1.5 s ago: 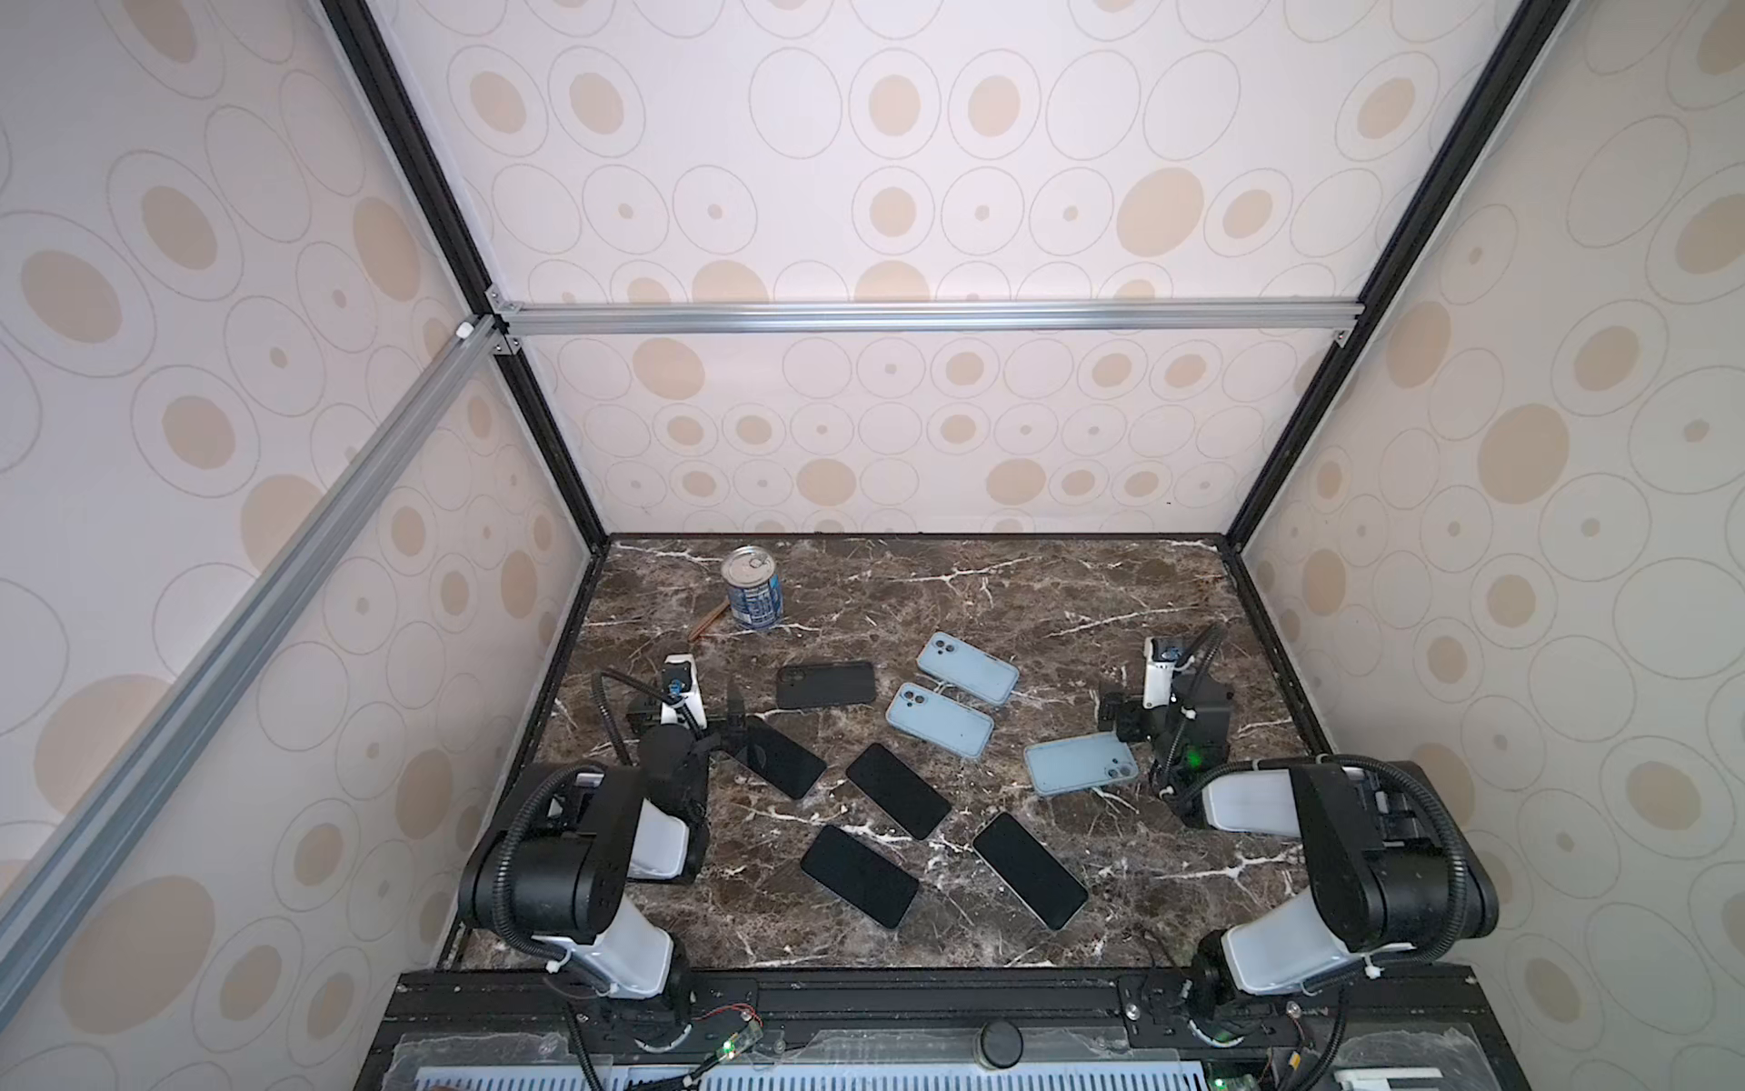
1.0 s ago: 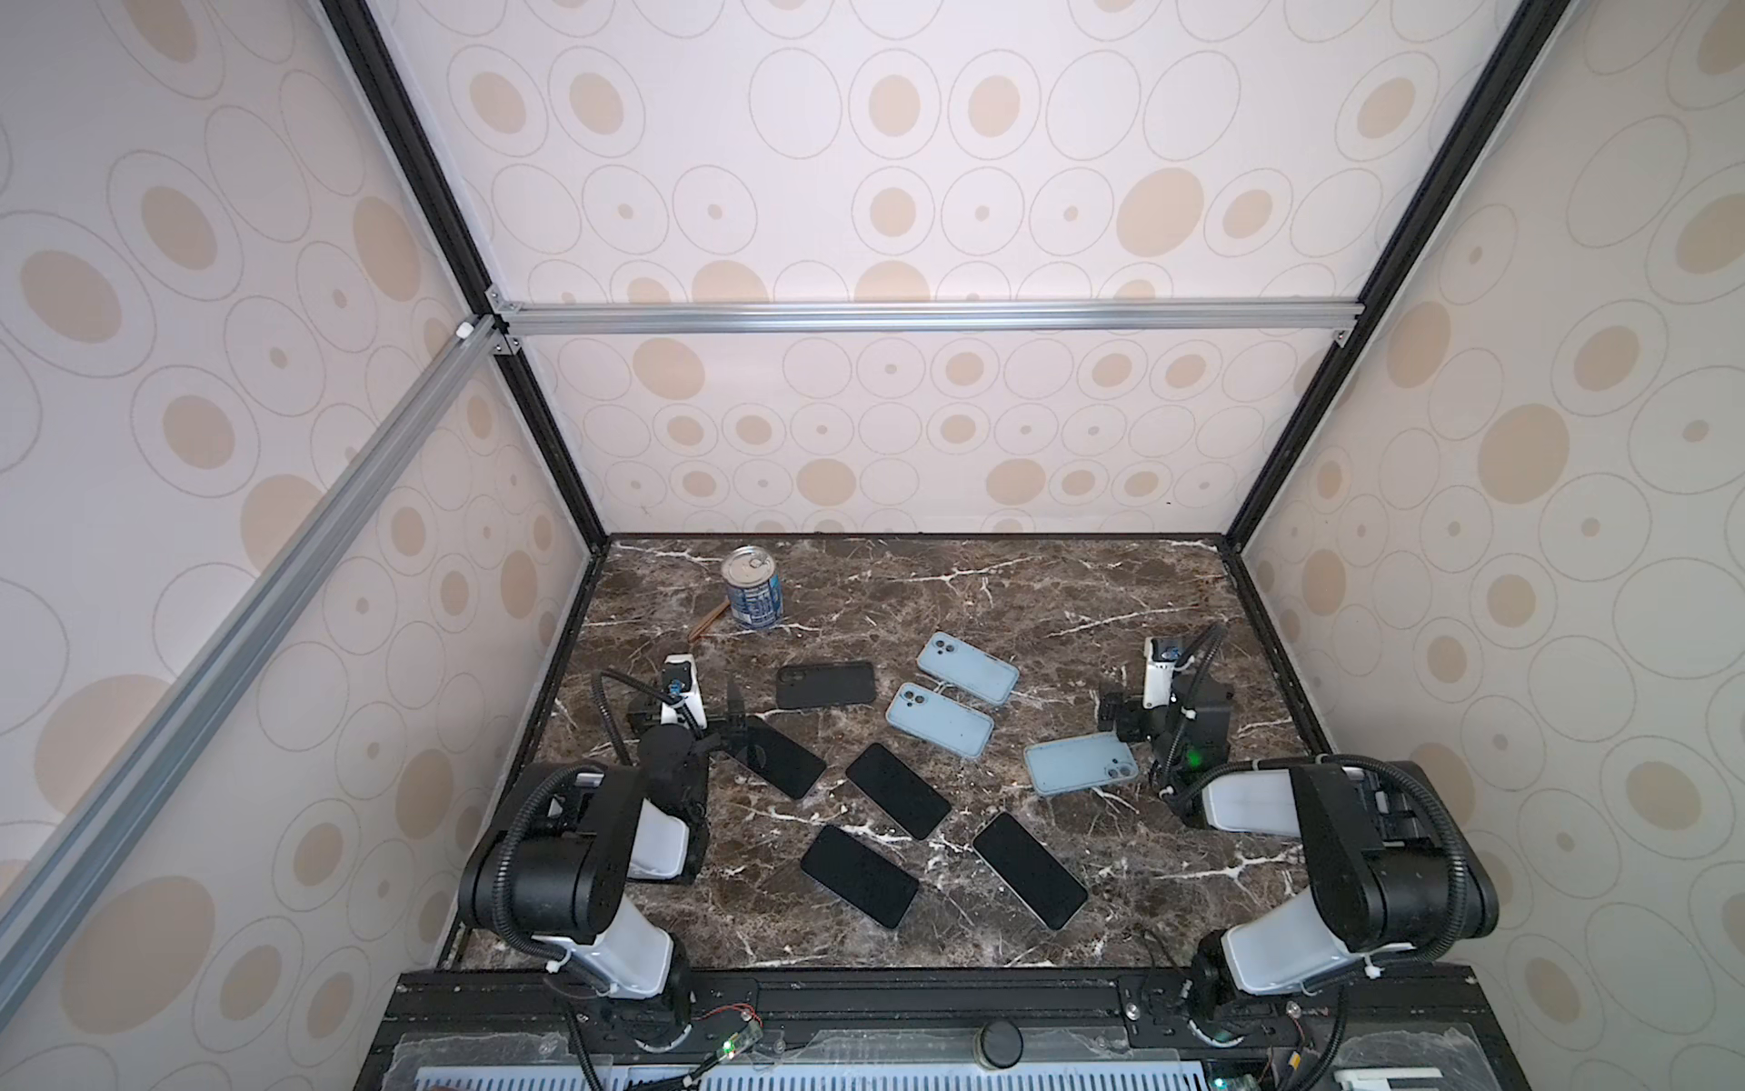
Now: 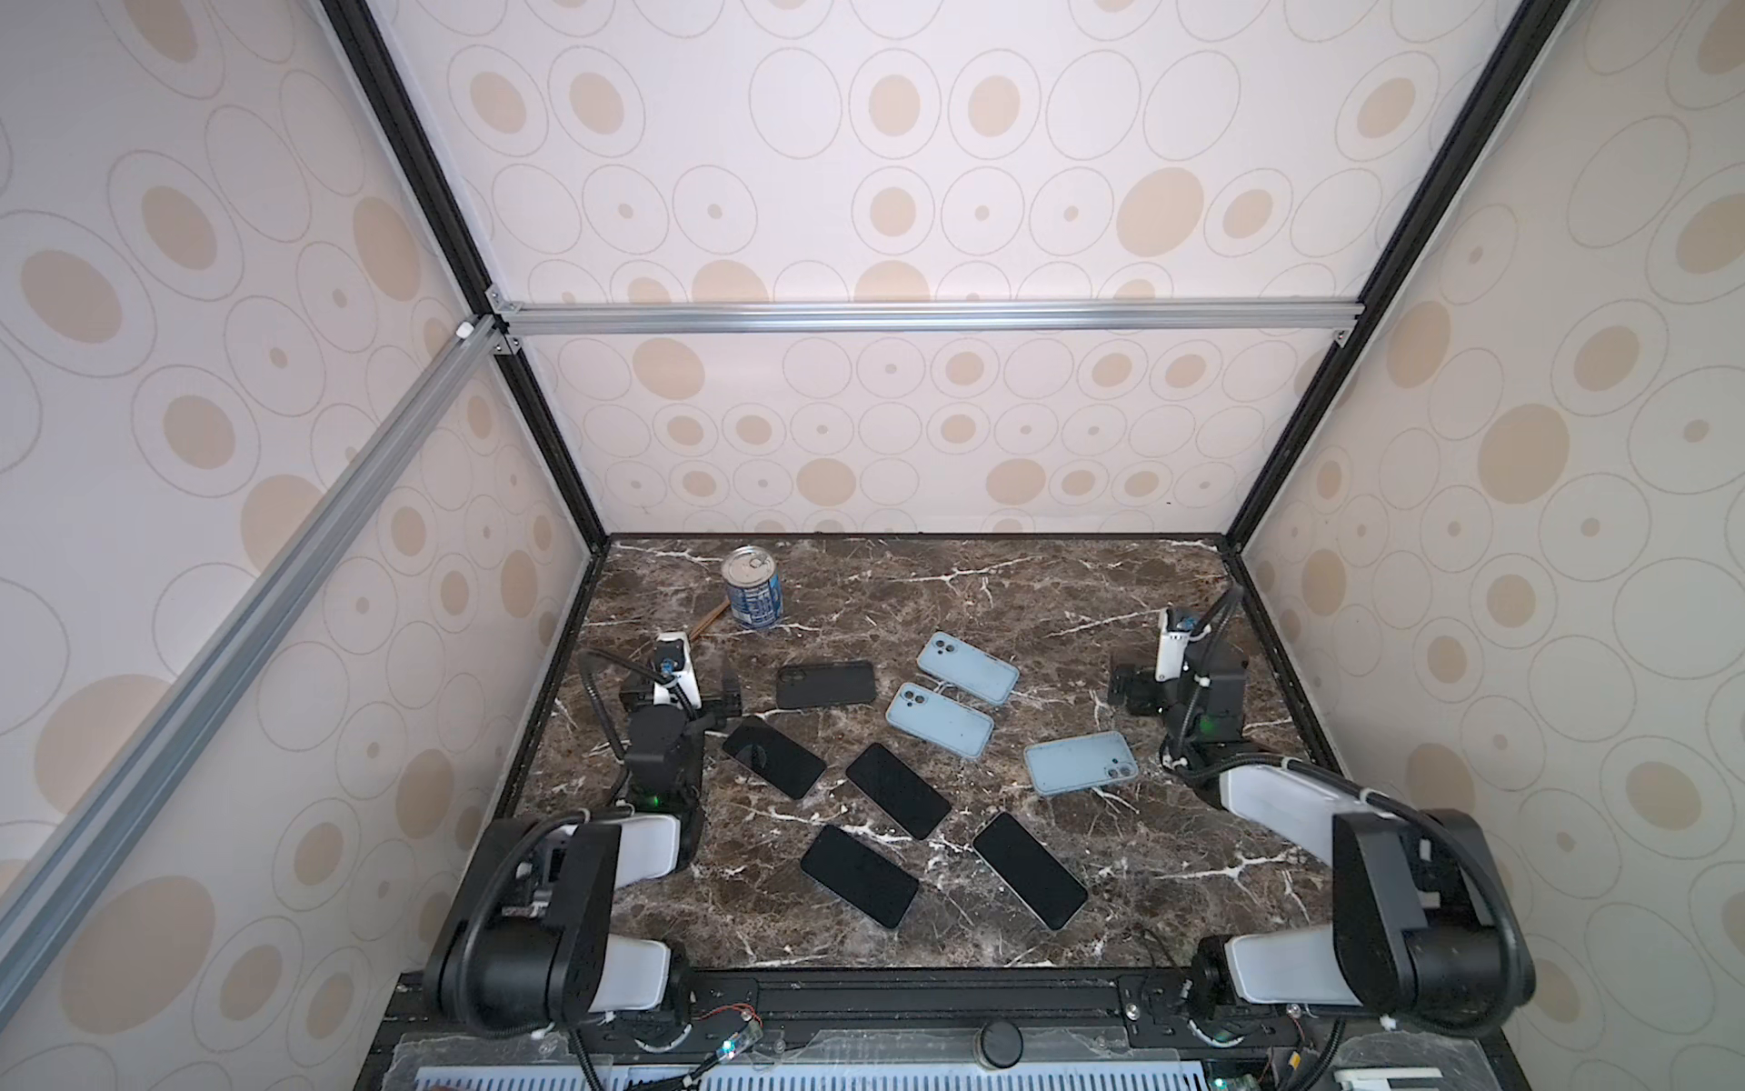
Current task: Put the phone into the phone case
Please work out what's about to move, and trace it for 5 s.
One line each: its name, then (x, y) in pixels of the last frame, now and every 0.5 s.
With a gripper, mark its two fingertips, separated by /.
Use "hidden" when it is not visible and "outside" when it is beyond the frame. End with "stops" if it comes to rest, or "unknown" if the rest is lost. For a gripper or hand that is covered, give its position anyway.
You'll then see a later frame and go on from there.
left gripper: (644, 668)/(731, 666) (702, 698)/(760, 709) (760, 728)/(789, 753) (818, 758)/(818, 796) (826, 762)/(822, 803) (839, 767)/(827, 808) (856, 775)/(832, 816) (870, 777)/(840, 818) (881, 775)/(851, 816) (896, 748)/(874, 790) (911, 741)/(890, 784)
right gripper: (1112, 660)/(1200, 657) (1085, 736)/(1152, 719) (1058, 813)/(1105, 781) (1031, 889)/(1058, 843) (1022, 895)/(1056, 849) (1016, 897)/(1057, 854) (1012, 897)/(1061, 862) (1012, 897)/(1061, 867) (1012, 895)/(1058, 870) (1016, 886)/(1061, 862) (1022, 877)/(1065, 853)

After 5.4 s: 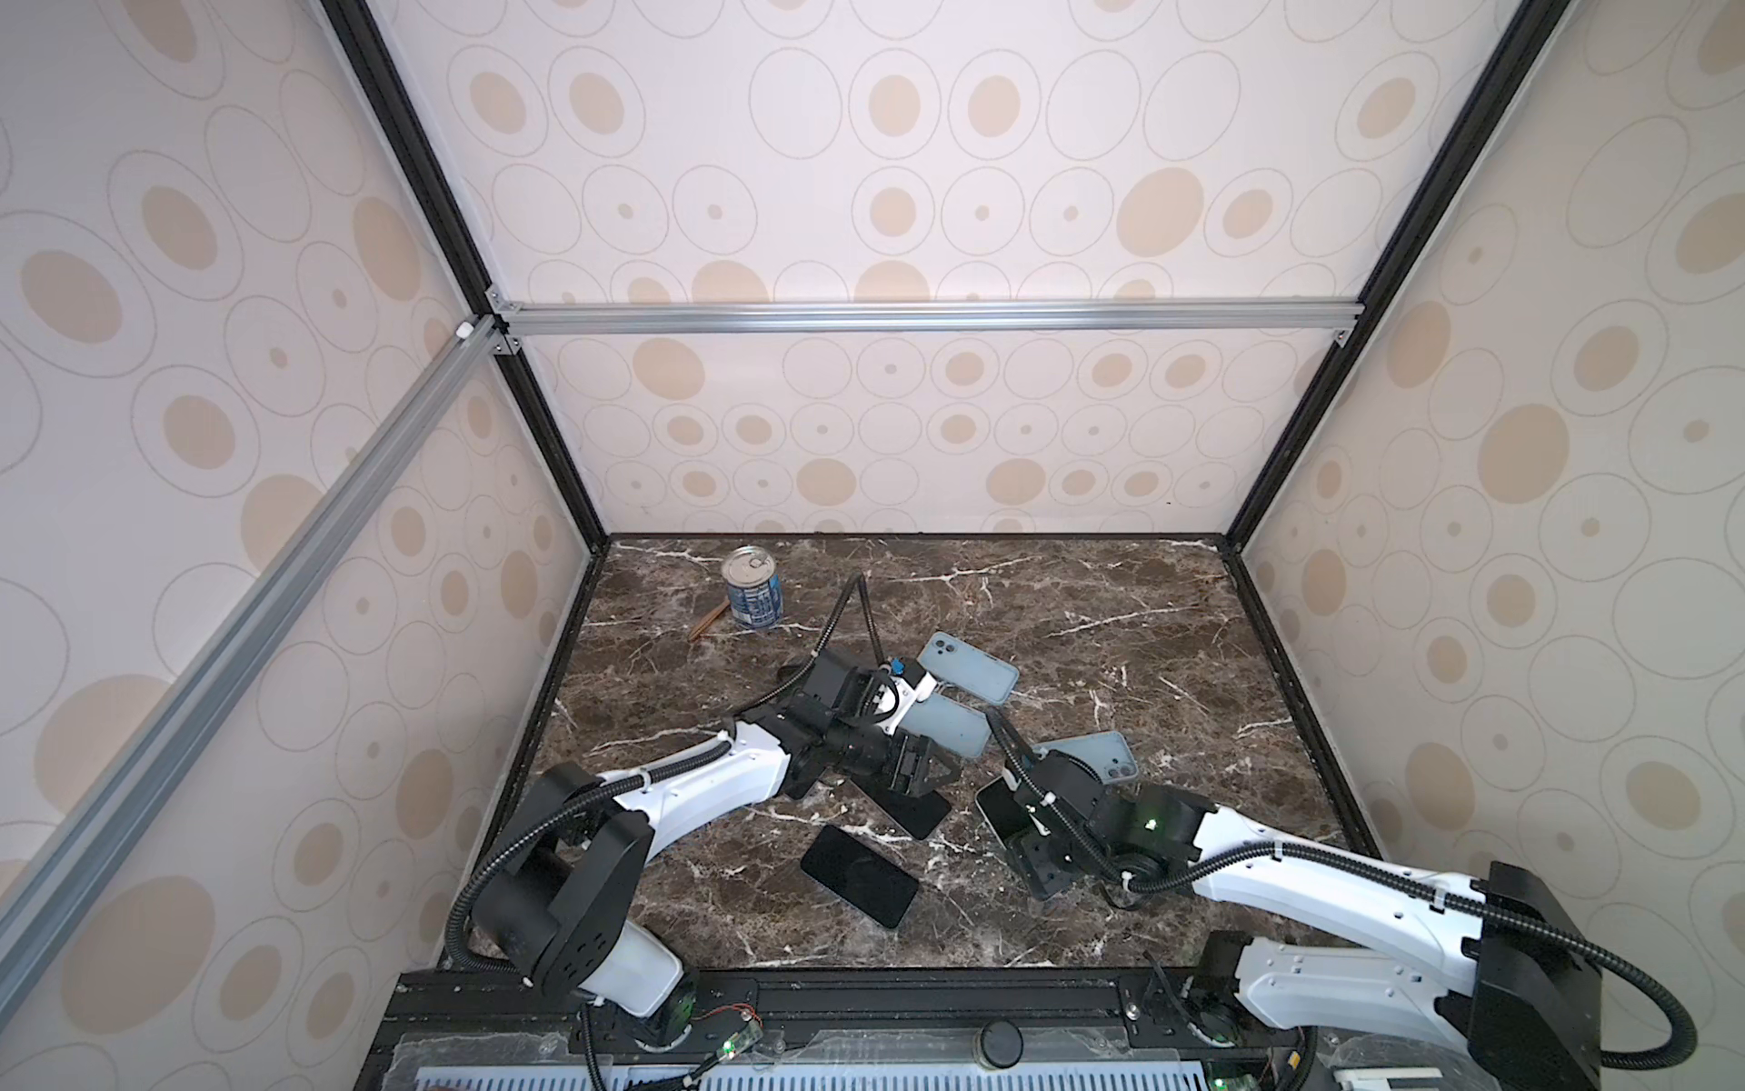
black phone with light rim: (1028, 837) (1001, 826) (982, 809) (963, 791) (897, 638) (875, 611) (843, 606) (841, 606) (842, 616) (847, 597) (874, 581)
left gripper: (943, 758)/(919, 799) (957, 753)/(930, 791) (950, 750)/(927, 784) (943, 747)/(924, 777) (864, 636)/(859, 679) (848, 616)/(832, 655) (814, 621)/(800, 641) (809, 622)/(798, 636) (805, 633)/(792, 644) (769, 601)/(743, 607) (769, 620)/(744, 621)
right gripper: (1020, 873)/(1063, 848) (1001, 859)/(1039, 835) (979, 839)/(1016, 814) (957, 818)/(992, 794) (922, 660)/(927, 636) (924, 606)/(943, 586) (904, 596)/(918, 577) (900, 595)/(916, 578) (904, 606)/(920, 589) (903, 595)/(919, 581) (911, 581)/(928, 570)

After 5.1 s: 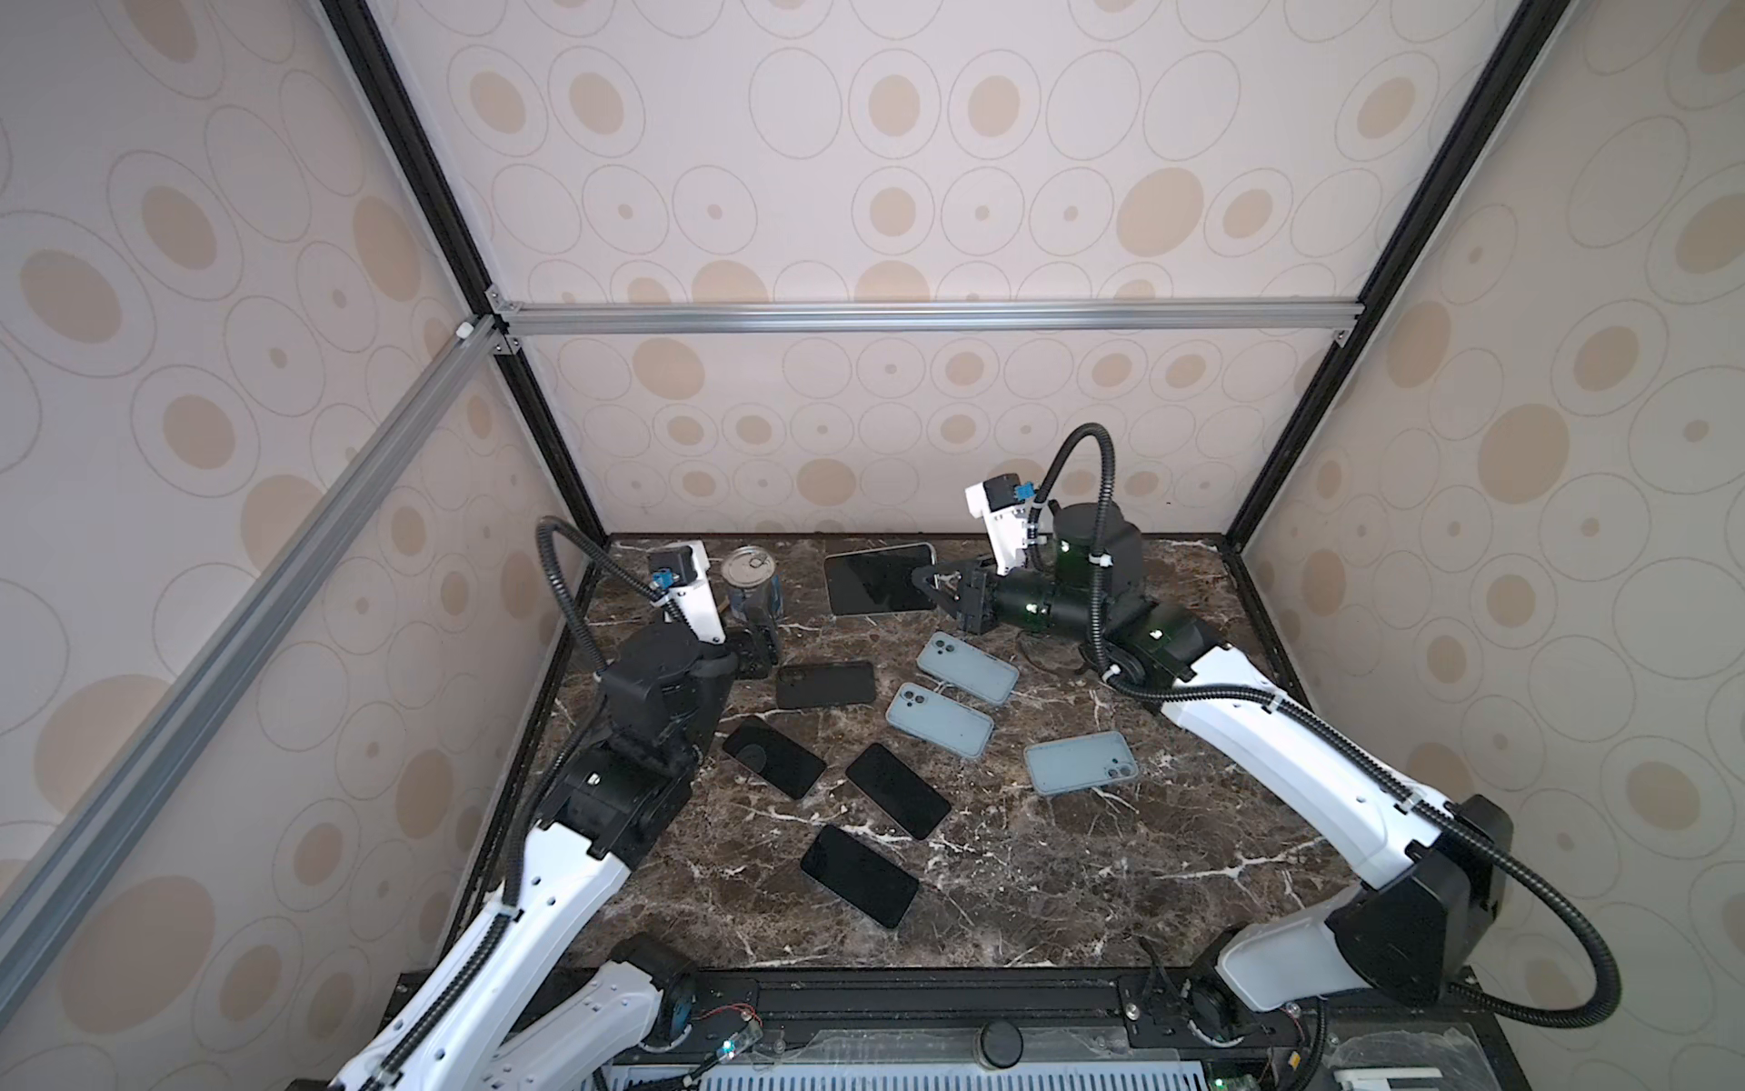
black phone with light rim: (881, 578) (851, 625) (831, 652) (824, 667) (828, 674) (830, 678) (832, 681) (834, 683) (838, 685) (845, 690) (849, 693)
left gripper: (772, 627)/(747, 627) (796, 644)/(793, 671) (788, 669)/(786, 690) (786, 681)/(782, 700) (787, 687)/(782, 706) (789, 691)/(782, 710) (789, 693)/(782, 712) stops
right gripper: (913, 578)/(930, 567) (881, 619)/(881, 592) (867, 639)/(863, 617) (863, 651)/(857, 632) (868, 661)/(862, 642) (872, 668)/(866, 649) (875, 674)/(870, 655) (879, 680)/(874, 661) (881, 682)/(875, 663) stops

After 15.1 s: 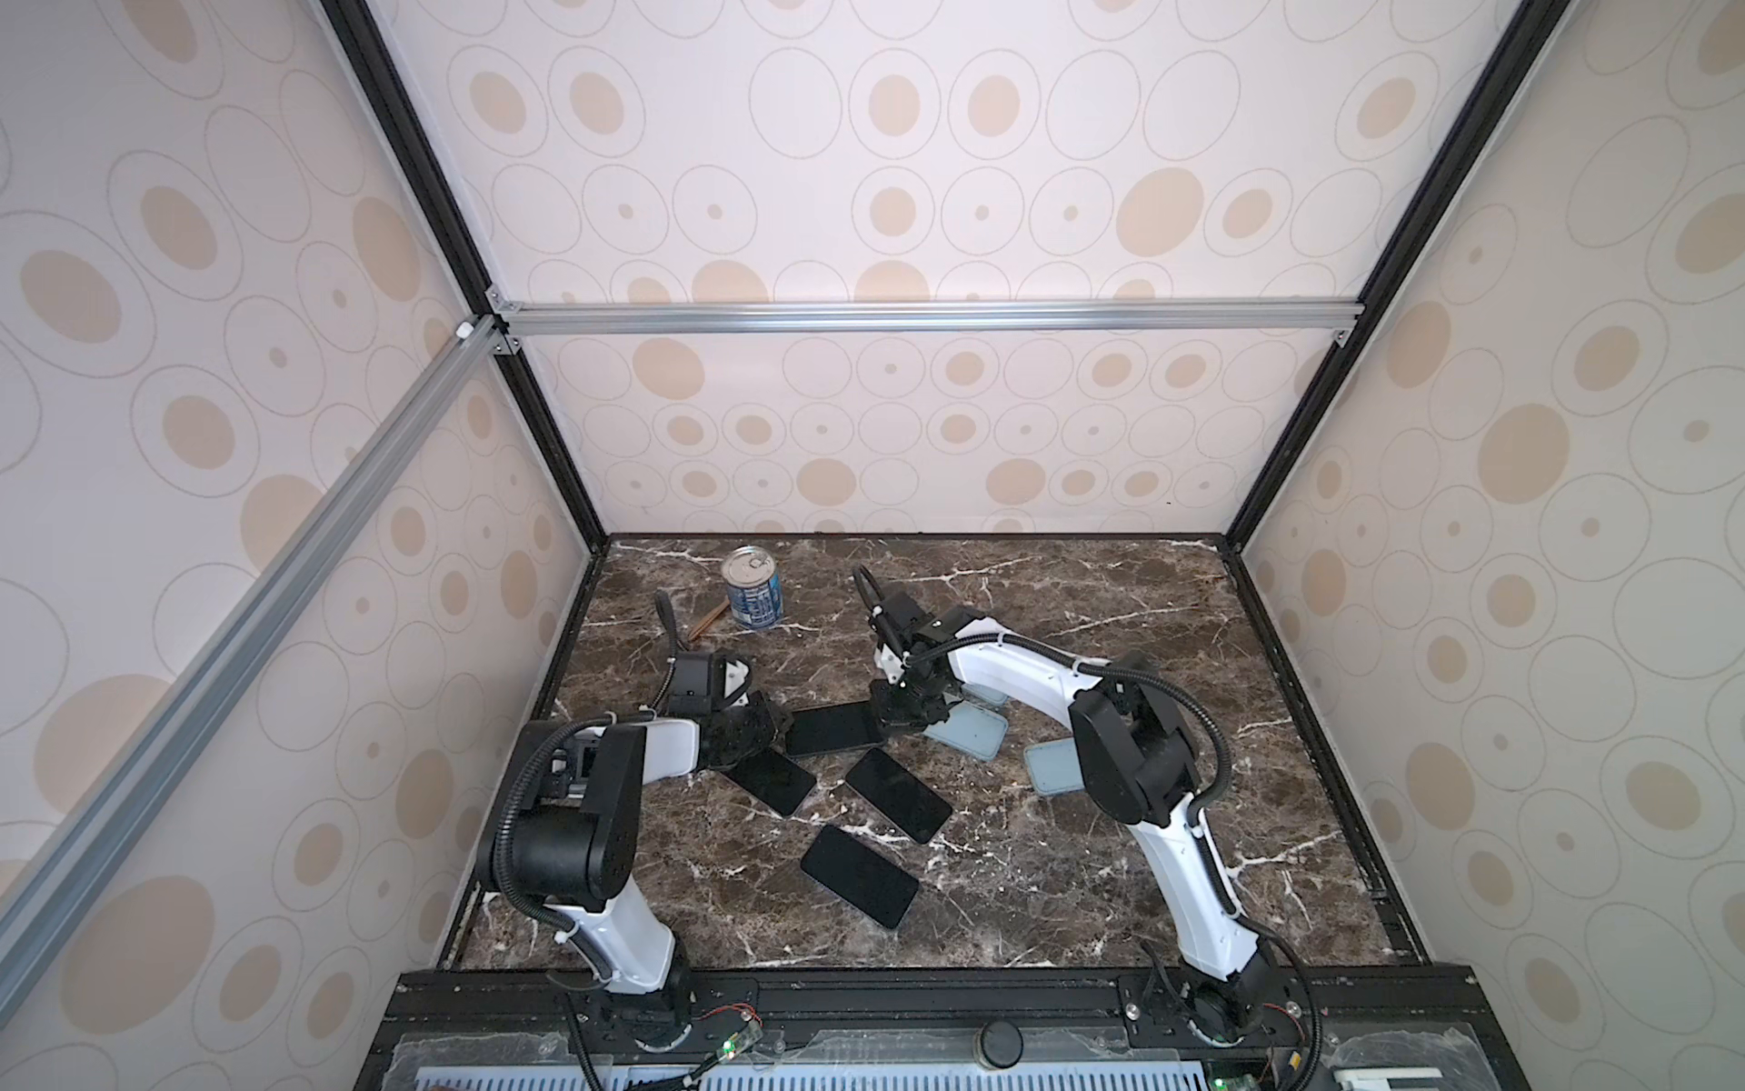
left gripper: (780, 717)/(772, 736) (781, 717)/(773, 736) (785, 715)/(777, 734) (785, 715)/(777, 734) (785, 715)/(777, 734) (785, 715)/(777, 734) (785, 715)/(777, 734) (785, 715)/(777, 734) (786, 707)/(778, 726) (791, 691)/(783, 710) (804, 685)/(796, 704)
right gripper: (881, 731)/(872, 712) (873, 719)/(865, 700) (869, 683)/(861, 663) (875, 696)/(867, 676) (875, 700)/(867, 681) (874, 704)/(865, 685) (874, 706)/(866, 687) (877, 710)/(868, 691) (879, 715)/(871, 696) (880, 709)/(871, 690) (875, 687)/(867, 668)

